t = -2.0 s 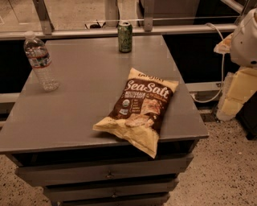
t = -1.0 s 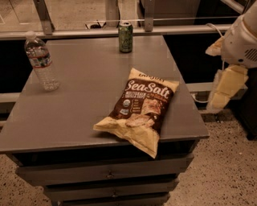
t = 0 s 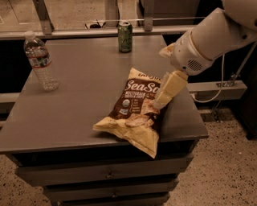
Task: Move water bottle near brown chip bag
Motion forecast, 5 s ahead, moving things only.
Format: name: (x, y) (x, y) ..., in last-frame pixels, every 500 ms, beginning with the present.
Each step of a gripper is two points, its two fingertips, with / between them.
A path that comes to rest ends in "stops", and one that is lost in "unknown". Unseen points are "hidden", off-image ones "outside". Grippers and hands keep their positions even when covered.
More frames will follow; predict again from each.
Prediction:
clear plastic water bottle: (41, 63) (41, 63) (41, 63) (41, 63) (41, 63) (41, 63) (41, 63) (41, 63) (41, 63) (52, 51) (65, 48)
robot gripper with yellow fingers: (157, 105)/(160, 53) (147, 103)/(151, 51) (121, 98)/(128, 47) (87, 94)/(97, 46) (57, 92)/(72, 46) (44, 87)/(63, 44) (31, 83)/(51, 43) (24, 75)/(40, 49) (30, 67)/(36, 55) (41, 56)/(47, 44) (55, 53)/(62, 41)

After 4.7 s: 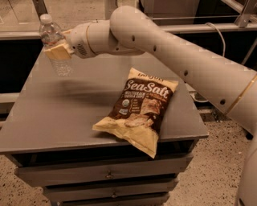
clear plastic water bottle: (56, 47) (70, 48) (83, 54) (94, 61) (103, 65) (110, 66) (113, 67) (114, 67) (120, 65) (127, 56) (125, 51)
robot gripper with yellow fingers: (45, 51)/(51, 40) (60, 54)/(67, 42) (73, 60)/(80, 47) (85, 66)/(91, 53) (94, 69)/(99, 56) (101, 71)/(107, 57) (104, 71)/(110, 58) (105, 74)/(112, 58) (111, 82)/(124, 56) (119, 88)/(137, 53) (123, 87)/(140, 51)

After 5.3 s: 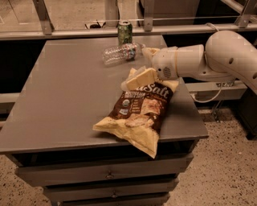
clear plastic water bottle: (122, 54) (122, 54) (123, 54) (123, 54) (123, 54) (122, 54) (122, 54) (121, 50) (120, 46) (120, 57) (120, 67)
robot gripper with yellow fingers: (123, 86)/(141, 50) (126, 75)/(145, 38) (124, 66)/(143, 27) (121, 62)/(135, 28) (117, 61)/(127, 31) (114, 63)/(123, 35) (114, 67)/(124, 40) (118, 63)/(125, 42) (121, 59)/(126, 44) (124, 66)/(125, 53) (128, 73)/(124, 61)

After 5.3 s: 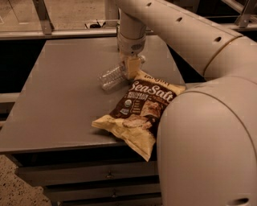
clear plastic water bottle: (120, 74) (120, 78) (121, 79) (121, 81) (117, 86) (112, 87) (109, 87) (109, 85) (108, 91) stops
robot gripper with yellow fingers: (130, 78)/(124, 67) (132, 80)/(122, 71) (133, 80)/(122, 72) (133, 80)/(121, 74) (131, 84)/(116, 77) (125, 85)/(111, 78) (123, 86)/(108, 78) (126, 87)/(99, 72) (137, 89)/(90, 64) (139, 86)/(91, 58) (140, 77)/(96, 43)

